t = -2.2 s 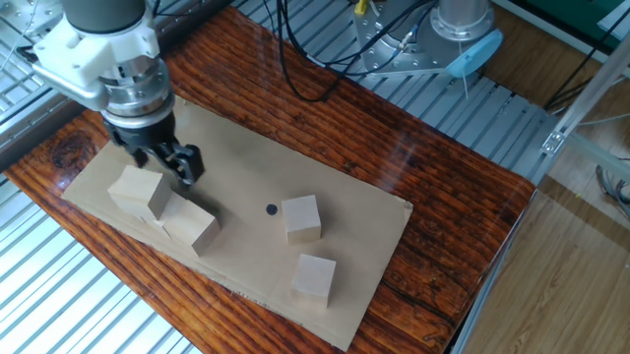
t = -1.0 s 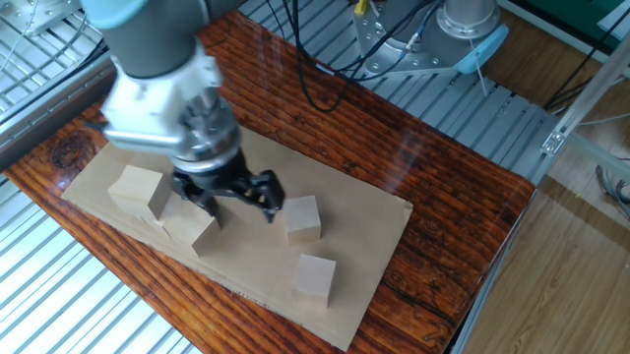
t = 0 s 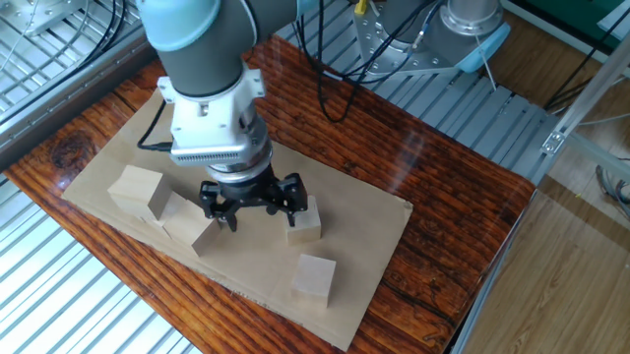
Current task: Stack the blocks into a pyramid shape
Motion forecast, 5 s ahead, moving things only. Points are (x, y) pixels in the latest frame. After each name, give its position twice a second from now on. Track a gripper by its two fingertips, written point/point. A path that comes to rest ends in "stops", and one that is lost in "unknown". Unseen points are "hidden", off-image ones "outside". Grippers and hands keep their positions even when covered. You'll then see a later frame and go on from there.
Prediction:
wooden cube: (301, 219) (301, 219) (301, 219) (301, 219) (296, 221) (268, 207) (241, 204) (207, 200) (184, 206) (177, 207) (171, 207)
gripper: (292, 220)/(238, 225) (311, 213)/(256, 219) (324, 209)/(271, 217) (325, 212)/(276, 222) (310, 224)/(292, 227) (282, 214)/(282, 214) (243, 202)/(243, 202) (217, 199)/(217, 199) (191, 207)/(191, 207) (179, 209)/(179, 209) (180, 214)/(166, 204)

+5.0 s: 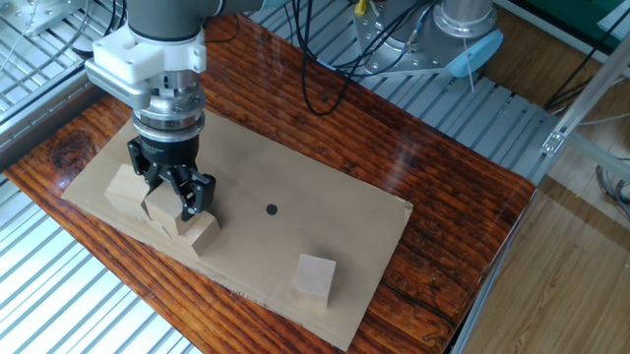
wooden cube: (171, 207) (172, 207) (172, 206) (175, 205) (186, 189) (183, 193) (179, 198) (177, 202) stops
gripper: (181, 214)/(165, 204) (188, 217)/(162, 200) (191, 215)/(156, 194) (194, 209)/(158, 187) (202, 189)/(177, 175) (209, 182)/(183, 168) (200, 187)/(177, 174) (200, 198)/(167, 179) (202, 201)/(163, 179) (208, 189)/(174, 171) (183, 169)/(183, 169)

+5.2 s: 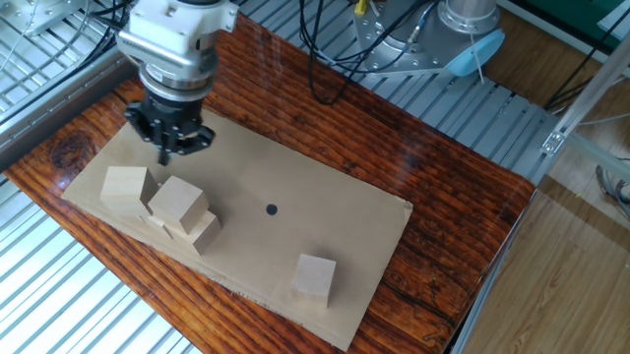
pale wooden cube: (129, 192) (129, 192) (129, 192) (129, 192) (132, 191) (135, 190) (143, 188) stops
gripper: (171, 161)/(170, 161) (130, 156)/(129, 156) (103, 165)/(102, 164) (93, 178)/(92, 177) (93, 183)/(93, 183) (104, 187)/(103, 187) (119, 186)/(119, 186) (106, 178)/(105, 178) (109, 166)/(109, 166) (126, 150)/(126, 150) (155, 144)/(154, 144)

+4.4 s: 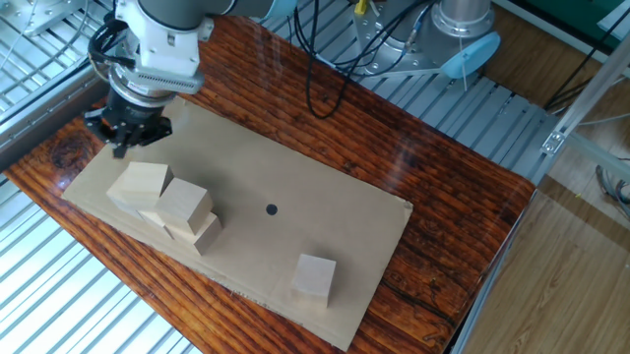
gripper: (120, 156)/(119, 155) (146, 146)/(145, 146) (169, 147)/(168, 147) (184, 156)/(184, 156) (186, 158)/(185, 158) (183, 159)/(183, 159) (178, 160)/(177, 160) (177, 168)/(177, 168) (179, 164)/(179, 164) (173, 156)/(172, 156) (172, 158)/(171, 158)

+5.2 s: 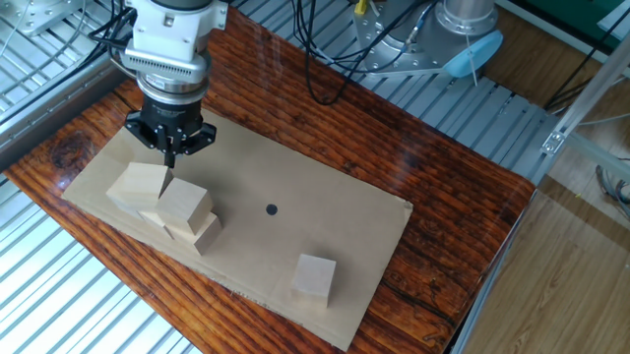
wooden cube: (183, 206) (183, 206) (183, 206) (183, 206) (183, 206) (183, 206) (183, 206) (179, 206) (172, 204) stops
pale wooden cube: (145, 188) (143, 189) (142, 190) (141, 191) (141, 191) (141, 191) (141, 191) (139, 191) (134, 192) stops
gripper: (171, 162)/(171, 162) (170, 165)/(169, 165) (167, 169)/(166, 168) (179, 161)/(179, 161) (224, 156)/(224, 156) (239, 187)/(239, 187) (214, 209)/(213, 209) (200, 208)/(200, 208) (189, 205)/(189, 204) (212, 211)/(211, 211) (237, 223)/(237, 222)

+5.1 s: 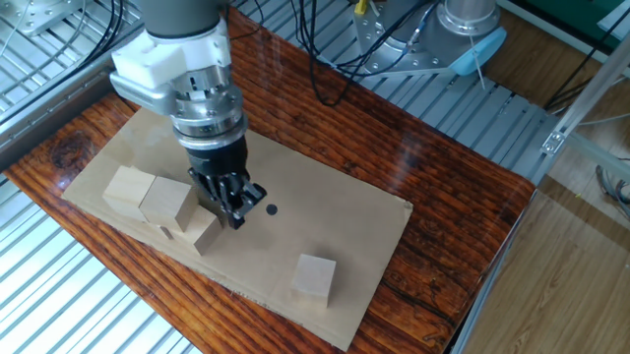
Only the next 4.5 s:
wooden cube: (313, 281) (313, 281) (313, 281) (313, 281) (313, 281) (313, 281) (304, 282) (281, 257) (256, 229) (232, 201)
gripper: (237, 222)/(236, 222) (269, 237)/(234, 221) (305, 247)/(259, 232) (335, 263)/(287, 247) (336, 274)/(288, 258) (341, 288)/(292, 274) (317, 295)/(299, 289) (288, 274)/(287, 273) (251, 231)/(251, 230) (232, 207)/(231, 207)

